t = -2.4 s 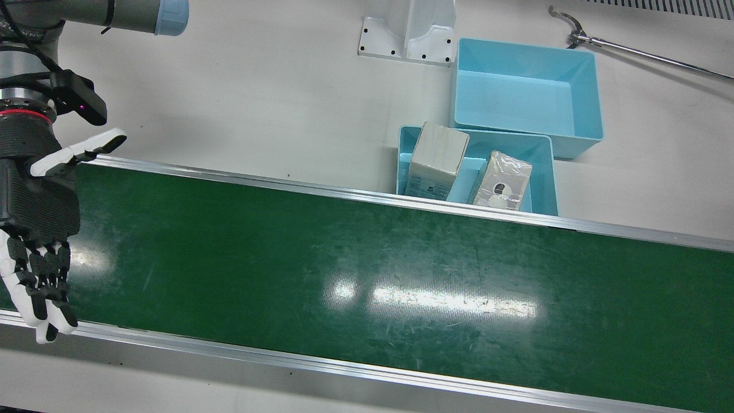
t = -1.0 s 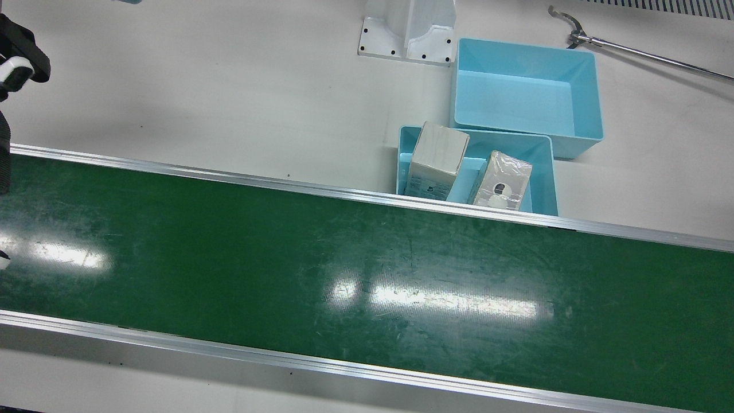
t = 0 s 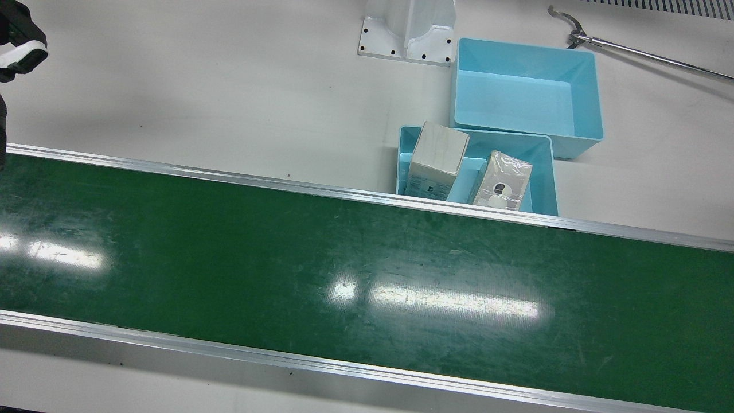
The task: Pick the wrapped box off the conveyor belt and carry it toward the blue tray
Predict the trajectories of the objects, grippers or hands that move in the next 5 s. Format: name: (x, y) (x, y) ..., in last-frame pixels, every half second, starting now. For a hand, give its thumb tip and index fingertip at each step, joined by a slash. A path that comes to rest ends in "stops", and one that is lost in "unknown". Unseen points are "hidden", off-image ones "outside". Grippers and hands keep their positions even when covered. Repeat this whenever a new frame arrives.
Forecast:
large plastic-wrapped white box: hidden hidden hidden (729, 294) (721, 288) (707, 282) (687, 276) (664, 272) (640, 267) (614, 262) (585, 258)
five-fingered robot hand: (44, 50)/(0, 239) (34, 47)/(0, 236) (25, 45)/(0, 233) (16, 42)/(0, 230) (30, 39)/(0, 228) outside outside outside outside (195, 122)/(157, 250) (266, 128)/(238, 251)

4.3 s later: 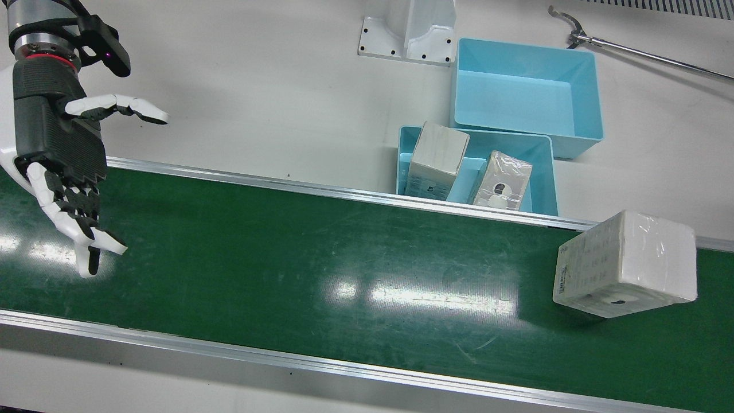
large plastic-wrapped white box: (626, 264) (596, 260) (567, 256) (537, 251) (508, 247) (480, 243) (452, 239) (424, 235) (392, 231) (359, 227) (358, 208)
five-fingered robot hand: (166, 119)/(125, 249) (238, 125)/(206, 251) (309, 132)/(286, 252) (321, 134)/(298, 260) (322, 139)/(300, 263) (320, 146)/(299, 263) (318, 154)/(297, 264) (317, 139)/(285, 277) (336, 145)/(305, 290) (368, 168)/(348, 299) (347, 162)/(351, 253)

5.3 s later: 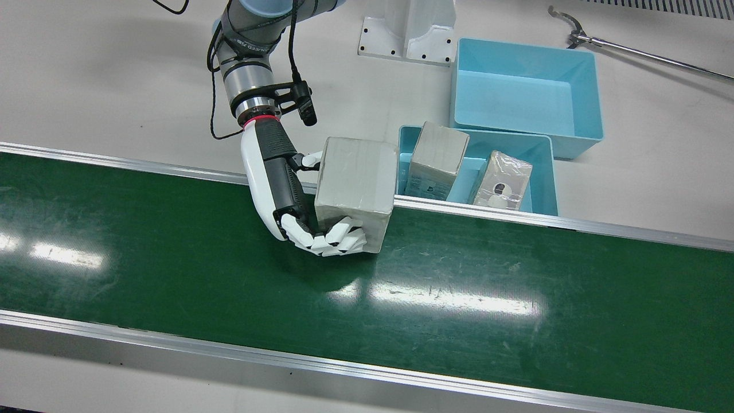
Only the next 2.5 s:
large plastic-wrapped white box: (357, 195) (415, 163) (473, 131) (505, 123) (515, 137) (525, 150)
five-fingered robot hand: (333, 158)/(353, 224) (389, 125)/(408, 198) (445, 92)/(462, 172) (473, 75)/(488, 165) (479, 72)/(488, 173) (484, 68)/(488, 181)

